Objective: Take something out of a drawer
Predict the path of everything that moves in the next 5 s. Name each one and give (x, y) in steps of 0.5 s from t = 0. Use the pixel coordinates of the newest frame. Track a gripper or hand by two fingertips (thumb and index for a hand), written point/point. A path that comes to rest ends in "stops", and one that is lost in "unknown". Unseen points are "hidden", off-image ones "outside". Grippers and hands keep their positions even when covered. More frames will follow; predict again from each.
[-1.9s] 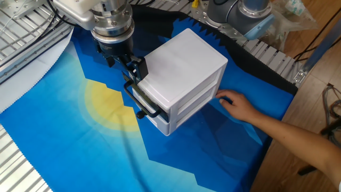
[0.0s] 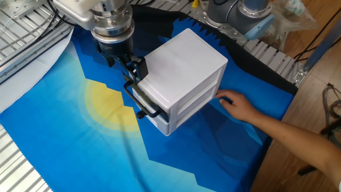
gripper: (137, 79)/(114, 64) (137, 79)/(114, 64) (137, 79)/(114, 64) (137, 79)/(114, 64) (121, 72)/(121, 72) (114, 69)/(113, 68) (113, 69)/(113, 69) (123, 78)/(123, 78) (134, 81)/(133, 81) stops

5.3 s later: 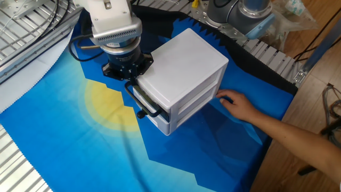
hand on the right: (221, 100)/(216, 96) (221, 99)/(217, 96) (221, 99)/(217, 95) (220, 100)/(218, 91) (219, 101)/(219, 90) (220, 101)/(219, 90) (220, 101)/(219, 90) (220, 100)/(219, 90) (221, 93)/(219, 82) (224, 65)/(215, 52) (223, 61)/(215, 46)
gripper: (137, 81)/(137, 81) (138, 84)/(138, 84) (136, 77)/(135, 77) (129, 61)/(128, 61) (127, 59)/(126, 59) (127, 61)/(126, 61) (129, 63)/(128, 63) (136, 63)/(136, 63) (128, 58)/(128, 58) (134, 65)/(133, 65) (135, 78)/(134, 78)

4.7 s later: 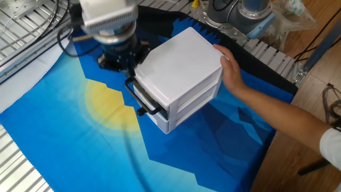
white drawer with black handle: (175, 77) (175, 77) (175, 77) (175, 77) (174, 78) (172, 79) (170, 81) (162, 85) stops
hand on the right: (222, 58)/(214, 45) (224, 63)/(216, 46) (225, 69)/(229, 61) (225, 70)/(228, 62) stops
gripper: (134, 72)/(134, 72) (135, 81)/(135, 82) (138, 85)/(137, 86) (140, 87)/(140, 87) (141, 88)/(141, 88) (140, 91)/(139, 92) (131, 97)/(131, 97) (124, 99)/(123, 99) (119, 101)/(119, 101) (127, 98)/(127, 98) (125, 98)/(125, 98)

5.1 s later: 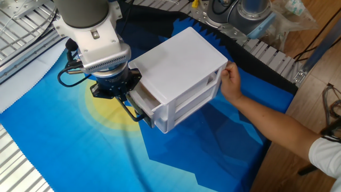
white drawer with black handle: (162, 85) (163, 85) (165, 85) (161, 87) (155, 91) (156, 91) (156, 91) (154, 93) (148, 97) (142, 102) (142, 102)
brown wooden block: (153, 85) (153, 85) (156, 85) (152, 86) (147, 90) (148, 89) (148, 89) (146, 91) (141, 95) (135, 99) (135, 99)
gripper: (125, 97)/(124, 98) (127, 98)/(127, 98) (128, 100)/(127, 101) (123, 101)/(123, 102) (117, 104)/(117, 105) (119, 103)/(118, 103) (122, 103)/(121, 103) (117, 108)/(117, 109) (108, 115)/(108, 115) (98, 120)/(98, 120) (92, 122)/(91, 122)

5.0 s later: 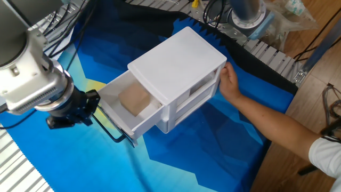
brown wooden block: (135, 99) (135, 99) (135, 99) hidden hidden hidden hidden hidden (129, 104) stops
hand on the left: outside outside (217, 176)/(208, 174) (140, 83)/(128, 85) (134, 93)/(121, 90) (136, 92)/(123, 90) (143, 100)/(131, 99) (169, 137)/(160, 139) (196, 174)/(189, 180) (202, 187)/(196, 191) (203, 187)/(197, 191)
gripper: (91, 121)/(91, 122) (89, 114)/(88, 114) (93, 113)/(81, 110) (99, 108)/(82, 99) (103, 106)/(88, 97) (97, 109)/(97, 109) (100, 108)/(100, 108) (92, 111)/(92, 111) (97, 116)/(92, 112) (109, 103)/(90, 88) (119, 98)/(92, 80)

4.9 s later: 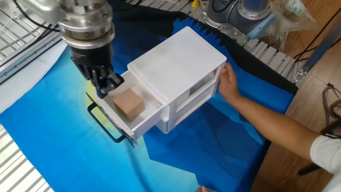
white plastic drawer cabinet: (177, 78) (177, 78) (177, 78) (169, 77) (161, 76) stops
white drawer with black handle: (142, 102) (142, 102) (142, 102) (133, 101) (125, 100) stops
brown wooden block: (129, 104) (129, 104) (129, 104) (120, 104) (112, 103) stops
hand on the right: (223, 68)/(225, 63) (223, 68)/(225, 63) (216, 74)/(224, 64) (205, 71)/(216, 62) (197, 69)/(208, 62) stops
gripper: (116, 99)/(91, 81) (123, 99)/(96, 82) (127, 105)/(101, 88) (129, 112)/(109, 99) (135, 111)/(115, 99) (140, 106)/(120, 94) (140, 105)/(120, 93) (138, 103)/(117, 91) (133, 99)/(110, 88) stops

